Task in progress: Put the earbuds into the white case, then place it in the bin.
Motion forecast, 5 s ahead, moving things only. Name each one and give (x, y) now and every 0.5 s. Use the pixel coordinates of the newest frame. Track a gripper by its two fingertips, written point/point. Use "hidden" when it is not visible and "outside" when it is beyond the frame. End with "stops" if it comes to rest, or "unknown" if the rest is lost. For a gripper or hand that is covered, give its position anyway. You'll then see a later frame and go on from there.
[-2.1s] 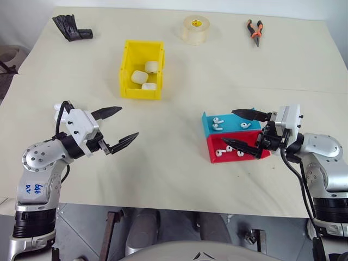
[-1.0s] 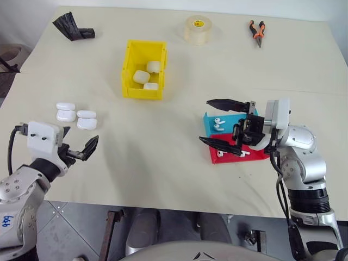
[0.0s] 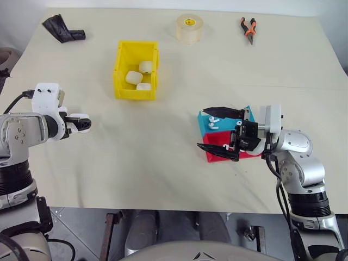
white earbud charging case: (79, 123) (81, 123) (91, 118) (136, 117) (186, 130) (201, 136) (200, 139) (202, 143) stops
white earbud: (214, 120) (214, 120) (214, 120) (218, 120) (221, 122) stops
white earbud: (213, 126) (213, 127) (213, 127) (217, 127) (220, 128) stops
left gripper: (64, 113)/(90, 123) (69, 121)/(93, 129) (82, 119)/(102, 124) (129, 114)/(147, 127) (181, 123)/(195, 146) (197, 126)/(208, 152) (197, 128)/(207, 156) stops
right gripper: (203, 110)/(196, 144) (204, 110)/(196, 143) (208, 108)/(200, 141) (234, 108)/(223, 141) (265, 119)/(252, 149) (265, 138)/(256, 168) (243, 148)/(243, 174) (246, 151)/(248, 161) (245, 150)/(246, 159) stops

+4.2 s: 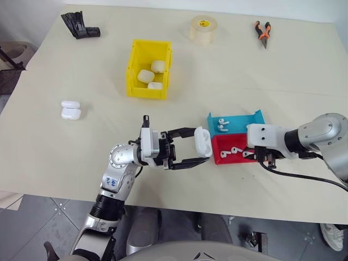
white earbud charging case: (203, 142) (203, 142) (202, 141) (202, 141) (198, 137) (197, 134) (199, 130) (200, 126) (202, 131) (200, 125) (190, 135)
white earbud: (248, 154) (248, 154) (248, 154) (248, 154) (239, 141) (229, 130) (218, 121) (206, 113) (207, 121) (203, 118) (193, 128)
left gripper: (199, 131)/(210, 158) (198, 131)/(209, 158) (198, 130)/(209, 157) (197, 130)/(209, 157) (194, 126)/(205, 153) (193, 124)/(204, 151) (195, 121)/(205, 148) (196, 119)/(207, 145) (198, 124)/(208, 150) (196, 118)/(206, 144) (186, 125)/(197, 152)
right gripper: (244, 150)/(245, 158) (244, 150)/(245, 158) (245, 150)/(245, 158) (245, 151)/(245, 158) (237, 137)/(236, 144) (228, 125)/(225, 134) (217, 116)/(213, 124) (206, 107)/(200, 115) (207, 115)/(202, 125) (208, 111)/(201, 140) (247, 122)/(238, 151)

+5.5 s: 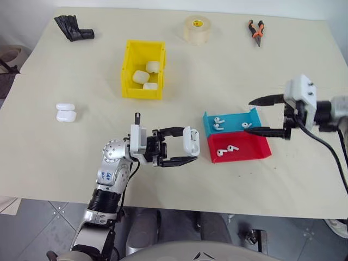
white earbud charging case: (191, 142) (192, 141) (192, 140) (192, 139) (191, 139) (190, 139) (191, 138) (193, 136) (197, 132) stops
white earbud: (194, 135) (195, 134) (195, 133) (194, 133) (193, 132) (193, 132) (193, 132) (196, 129) (200, 126) stops
white earbud: (219, 121) (220, 121) (218, 120) (217, 120) (215, 120) (214, 119) (214, 118) (222, 111) (227, 108) (211, 124) (207, 129)
white earbud: (218, 127) (219, 127) (217, 127) (215, 126) (213, 126) (211, 125) (211, 125) (213, 125) (215, 126) hidden hidden
left gripper: (188, 130)/(198, 158) (189, 130)/(200, 157) (189, 129)/(200, 156) (188, 129)/(199, 155) (187, 129)/(198, 155) (187, 129)/(198, 154) (187, 129)/(198, 154) (190, 127)/(201, 152) (194, 122)/(204, 148) stops
right gripper: (249, 103)/(244, 130) (231, 100)/(230, 123) (223, 107)/(224, 128) (218, 109)/(219, 127) (213, 112)/(214, 126) (210, 115)/(212, 123) (210, 115)/(212, 121) (220, 108)/(219, 115) (227, 103)/(223, 111) (211, 120)/(208, 128) (207, 124)/(204, 134)

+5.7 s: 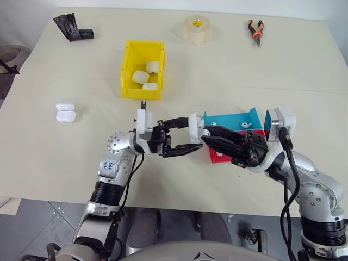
white earbud charging case: (196, 129) (191, 128) (187, 129) (184, 130) (183, 129) (183, 129) (183, 128) (185, 128) (189, 126) (194, 125) (197, 121)
white earbud: (200, 123) (194, 122) (190, 123) (187, 124) (186, 123) (185, 123) (185, 122) (188, 122) (192, 120) (196, 119) (200, 115)
white earbud: (205, 133) (197, 130) (194, 128) (194, 127) (193, 127) (192, 127) (192, 127) hidden hidden hidden hidden
white earbud: (215, 126) (215, 126) (214, 126) (214, 126) (214, 126) (211, 126) (210, 125) (213, 117) (218, 106) (217, 99) (208, 111)
left gripper: (193, 121)/(203, 145) (188, 120)/(198, 146) (183, 121)/(195, 146) (180, 122)/(193, 146) (179, 122)/(192, 144) (179, 122)/(192, 144) (179, 121)/(192, 143) (181, 121)/(194, 143) (185, 119)/(197, 143) (189, 117)/(201, 142) (193, 114)/(205, 138)
right gripper: (204, 127)/(201, 137) (218, 122)/(214, 140) (230, 110)/(226, 131) (223, 108)/(221, 129) (214, 112)/(216, 131) (210, 117)/(213, 129) (207, 119)/(209, 130) (210, 113)/(211, 122) (217, 102)/(216, 110) (216, 93)/(214, 99) (207, 104)/(206, 110)

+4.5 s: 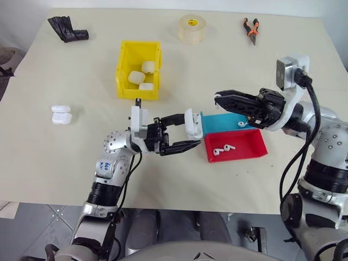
white earbud charging case: (194, 125) (197, 121) (196, 121) (194, 120) (193, 123) (187, 136) (192, 137) (176, 126) (137, 107) (139, 70) (148, 71)
white earbud: (196, 119) (200, 115) (199, 114) (197, 113) (196, 117) (189, 128) hidden hidden hidden hidden hidden
white earbud: (217, 99) (208, 111) (200, 120) (199, 123) (198, 128) (189, 139) hidden hidden hidden hidden hidden
left gripper: (189, 117)/(201, 142) (193, 114)/(205, 138) (192, 114)/(205, 137) (190, 114)/(202, 136) (189, 117)/(199, 140) (186, 126)/(190, 150) (191, 127)/(194, 150) (175, 118)/(181, 138) (132, 104)/(148, 115) (131, 68)/(149, 77) (133, 68)/(151, 83)
right gripper: (216, 93)/(214, 99) (207, 104)/(206, 110) (201, 114)/(199, 121) (201, 117)/(200, 129) (208, 121)/(204, 137) (206, 127)/(204, 136) (196, 137)/(195, 140) (214, 134)/(210, 143) (234, 113)/(219, 137) stops

